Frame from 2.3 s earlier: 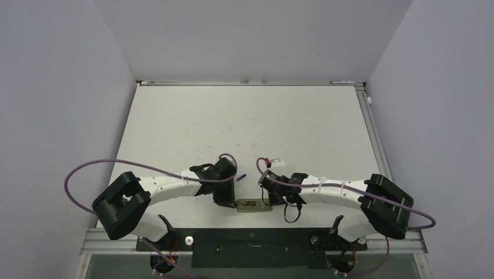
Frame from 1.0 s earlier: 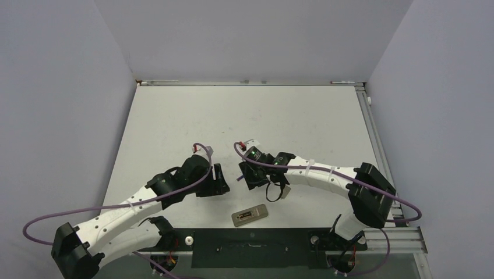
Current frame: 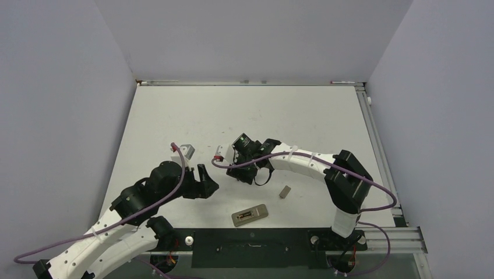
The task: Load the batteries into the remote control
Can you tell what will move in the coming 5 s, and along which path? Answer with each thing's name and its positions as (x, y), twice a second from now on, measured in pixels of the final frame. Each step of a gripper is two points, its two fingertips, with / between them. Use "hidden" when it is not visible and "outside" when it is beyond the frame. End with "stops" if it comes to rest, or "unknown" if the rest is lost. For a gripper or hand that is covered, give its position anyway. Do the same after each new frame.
robot's left gripper: (203, 185)/(217, 186) (199, 183)/(214, 185) (198, 183)/(214, 185) (198, 182)/(213, 185) (198, 182)/(214, 185) (203, 187)/(219, 188) (208, 194)/(224, 193) (210, 198)/(225, 197) stops
robot's right gripper: (242, 180)/(245, 170) (242, 180)/(243, 171) (242, 180)/(243, 175) (241, 181)/(242, 180) (248, 185)/(249, 184) (249, 186)/(249, 185) (251, 202)/(251, 201) (253, 211)/(252, 210) stops

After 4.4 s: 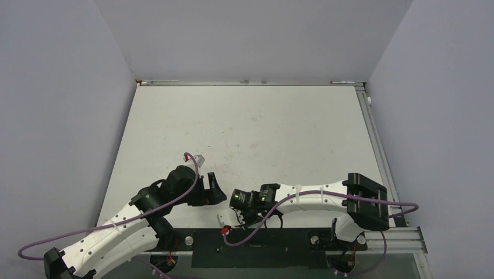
robot's left gripper: (210, 198)/(226, 197) (210, 199)/(226, 198) (210, 199)/(226, 198) (210, 199)/(226, 198) (214, 202)/(229, 201) (221, 213)/(235, 211) (228, 220)/(241, 216) (233, 221)/(243, 218) stops
robot's right gripper: (255, 215)/(254, 214) (253, 215)/(252, 213) (251, 217)/(249, 212) (249, 214)/(248, 209) (252, 200)/(253, 194) (257, 194)/(261, 189) (255, 199)/(258, 197) (251, 205)/(254, 203) (251, 212)/(253, 211) (252, 215)/(253, 214) (251, 215)/(252, 215)

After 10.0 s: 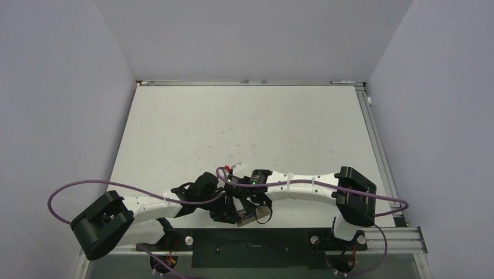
robot's right gripper: (250, 207)/(251, 206) (252, 212)/(254, 211) (251, 213)/(252, 213) (252, 214)/(254, 214) (251, 214)/(252, 214) (251, 215)/(252, 214) (251, 217)/(252, 217) (250, 217)/(250, 217) (245, 218)/(246, 218) (247, 209)/(249, 208) (256, 207)/(258, 206)

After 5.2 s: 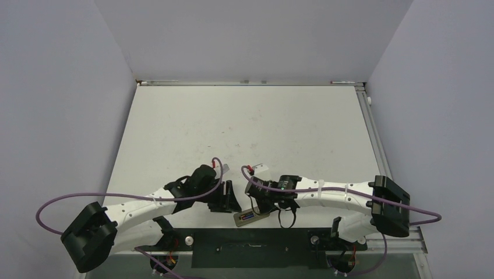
robot's left gripper: (233, 211)/(241, 210) (236, 208)/(241, 208) (239, 208)/(239, 208) (238, 209)/(239, 209) (235, 213)/(236, 213) (236, 218)/(237, 218) (235, 217)/(236, 217) (229, 216)/(238, 215) (227, 209)/(240, 209) (226, 203)/(241, 205) (224, 202)/(240, 204)
robot's right gripper: (261, 209)/(262, 209) (266, 218)/(267, 218) (264, 220)/(264, 219) (262, 218)/(262, 218) (258, 212)/(258, 212) (255, 208)/(256, 208) (254, 199)/(256, 199) (262, 190)/(271, 188) (269, 185)/(283, 186) (275, 187)/(290, 193) (277, 190)/(290, 196)

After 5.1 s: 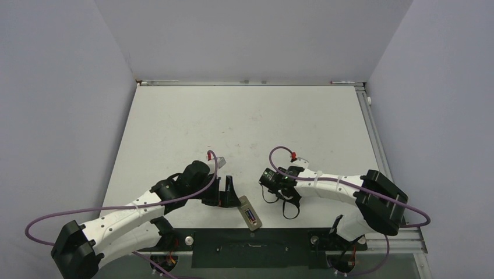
robot's left gripper: (224, 201)/(240, 204) (224, 201)/(240, 204) (224, 201)/(240, 204) (224, 201)/(240, 203) (224, 201)/(240, 203) (224, 201)/(240, 203) (223, 199)/(239, 201) (214, 192)/(232, 192) (206, 179)/(224, 179) (194, 171)/(215, 171) (189, 168)/(211, 168)
robot's right gripper: (278, 191)/(290, 197) (279, 193)/(289, 198) (280, 193)/(288, 197) (280, 193)/(286, 197) (280, 194)/(284, 196) (280, 194)/(284, 196) (276, 195)/(280, 195) (265, 197)/(269, 196) (257, 206)/(260, 204) (252, 216)/(255, 213) (251, 219)/(255, 217)

